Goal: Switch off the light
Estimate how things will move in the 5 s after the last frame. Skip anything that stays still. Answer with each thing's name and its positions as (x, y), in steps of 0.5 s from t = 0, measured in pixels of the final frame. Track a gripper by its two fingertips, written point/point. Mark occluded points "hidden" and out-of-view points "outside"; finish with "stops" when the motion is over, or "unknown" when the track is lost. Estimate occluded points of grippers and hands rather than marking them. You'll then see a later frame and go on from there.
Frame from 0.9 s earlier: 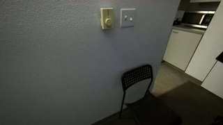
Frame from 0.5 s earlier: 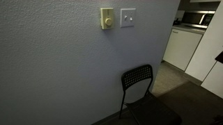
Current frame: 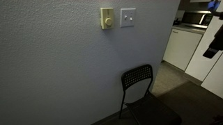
black robot gripper: (207, 57)/(211, 48) (191, 44)/(193, 33) (182, 43)/(181, 31) (173, 42)/(170, 29) (166, 42)/(160, 28) (163, 39)/(156, 26) (153, 34)/(144, 23) (142, 26)/(131, 16) (135, 24)/(127, 14) (132, 24)/(126, 13) (131, 27)/(126, 16)

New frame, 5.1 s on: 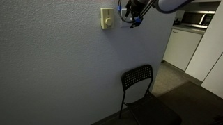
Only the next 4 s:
black robot gripper: (131, 28)/(126, 16) (136, 35)/(130, 25) (140, 40)/(133, 31) (135, 31)/(129, 21) (131, 26)/(125, 16) (130, 28)/(125, 17) (130, 29)/(125, 18) (135, 28)/(129, 18) (149, 23)/(140, 13)

